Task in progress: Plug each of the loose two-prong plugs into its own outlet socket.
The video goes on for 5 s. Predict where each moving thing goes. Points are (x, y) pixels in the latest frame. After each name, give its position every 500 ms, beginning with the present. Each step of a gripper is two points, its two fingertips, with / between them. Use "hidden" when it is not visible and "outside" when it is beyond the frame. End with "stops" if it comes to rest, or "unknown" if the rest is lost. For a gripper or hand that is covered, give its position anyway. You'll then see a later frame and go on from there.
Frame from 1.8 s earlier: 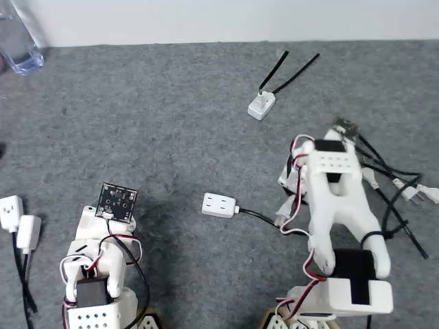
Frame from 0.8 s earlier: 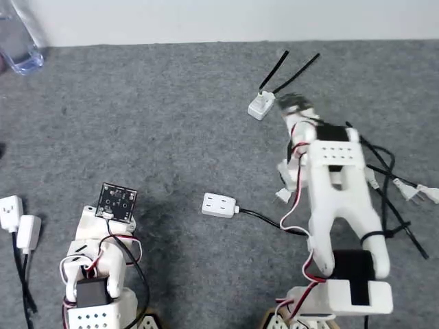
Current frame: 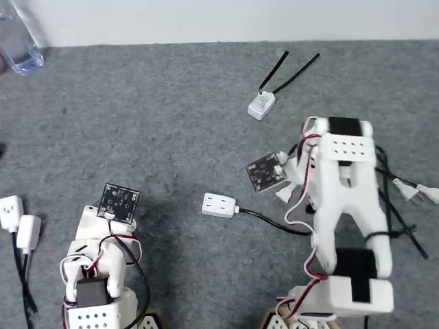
right gripper: (316, 209)/(309, 197) (308, 202)/(298, 190) (312, 201)/(302, 189) (307, 193)/(297, 180) (299, 196)/(289, 183) (300, 195)/(289, 182) (298, 195)/(288, 182) (293, 197)/(283, 186) stops

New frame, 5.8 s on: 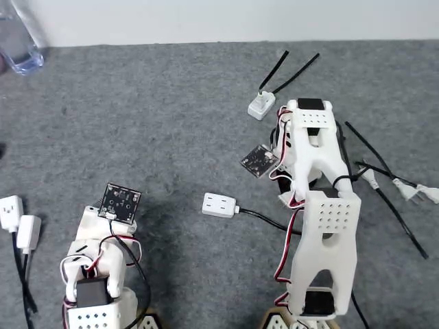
white two-prong plug: (289, 197) (279, 194) (275, 191) (280, 188) (281, 188) hidden hidden (283, 188) stops
right gripper: (292, 203)/(284, 191) (280, 200)/(278, 188) (276, 198)/(276, 185) (280, 195)/(280, 182) (281, 195)/(281, 182) (279, 195)/(279, 178) (280, 189)/(279, 169) (285, 173)/(285, 154) (290, 182)/(296, 165) (292, 199)/(302, 185) (296, 200)/(305, 186)

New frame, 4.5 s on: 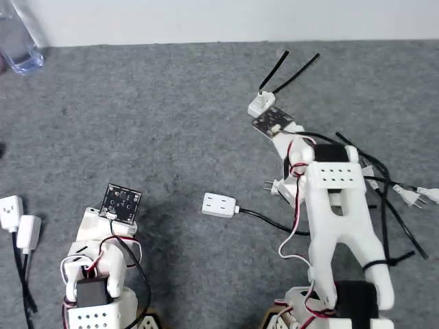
right gripper: (292, 199)/(302, 185) (296, 200)/(305, 186) (288, 202)/(293, 185) (284, 197)/(288, 179) (282, 194)/(286, 175) (281, 193)/(284, 174) (282, 192)/(283, 174) (282, 192)/(283, 174) (281, 192)/(283, 175) (280, 191)/(282, 176) (278, 189)/(280, 176)

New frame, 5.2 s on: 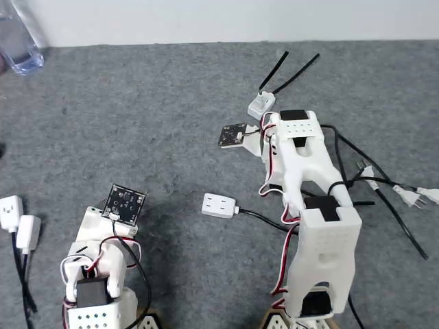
white two-prong plug: hidden hidden hidden hidden hidden (265, 175) (267, 168) hidden hidden hidden (238, 184)
left gripper: (112, 199)/(119, 201) (112, 199)/(119, 201) (112, 199)/(119, 201) (110, 194)/(116, 195) (108, 188)/(114, 188) (106, 182)/(111, 182) (106, 151)/(111, 151) (142, 143)/(148, 143) (189, 160)/(195, 162) (215, 182)/(220, 186) (220, 181)/(225, 185)
right gripper: (277, 188)/(279, 176) (277, 188)/(279, 176) (274, 187)/(276, 175) (270, 186)/(273, 173) (267, 184)/(270, 171) (263, 183)/(267, 169) (265, 175)/(269, 161) (257, 175)/(263, 161) (245, 184)/(250, 170) (241, 190)/(247, 176) (234, 190)/(240, 174)

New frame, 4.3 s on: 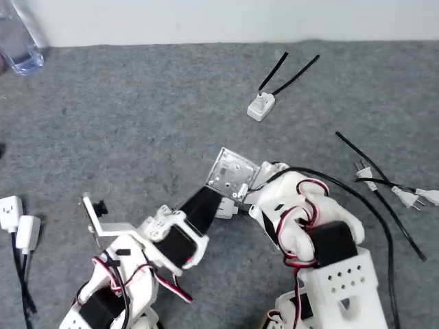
white two-prong plug: hidden hidden (237, 185) (234, 191) (237, 199) (241, 205) (241, 204) (239, 204) (235, 209) stops
left gripper: (213, 182)/(219, 186) (218, 182)/(223, 186) (222, 182)/(227, 186) (224, 185)/(229, 188) (225, 187)/(230, 190) (224, 187)/(230, 190) (223, 185)/(230, 188) (221, 184)/(228, 187) stops
right gripper: (244, 191)/(250, 176) (237, 190)/(242, 175) (230, 191)/(236, 174) (226, 196)/(230, 180) (228, 205)/(233, 187) (233, 213)/(237, 192) (231, 213)/(238, 191) (229, 212)/(238, 190) (225, 217)/(234, 195) stops

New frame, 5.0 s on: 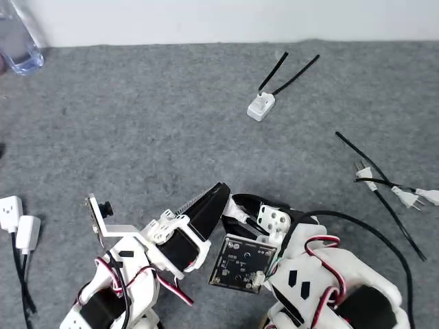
left gripper: (219, 183)/(227, 186) (162, 197)/(169, 199) (104, 211)/(110, 211) (58, 223)/(64, 222) (57, 226)/(63, 225) (56, 229)/(63, 228) stops
right gripper: (224, 217)/(234, 197) (225, 205)/(232, 187) (225, 192)/(231, 177) (224, 184)/(228, 170) (217, 191)/(218, 178) (209, 198)/(208, 185) (211, 197)/(209, 184) (211, 202)/(209, 189) (212, 207)/(210, 194) stops

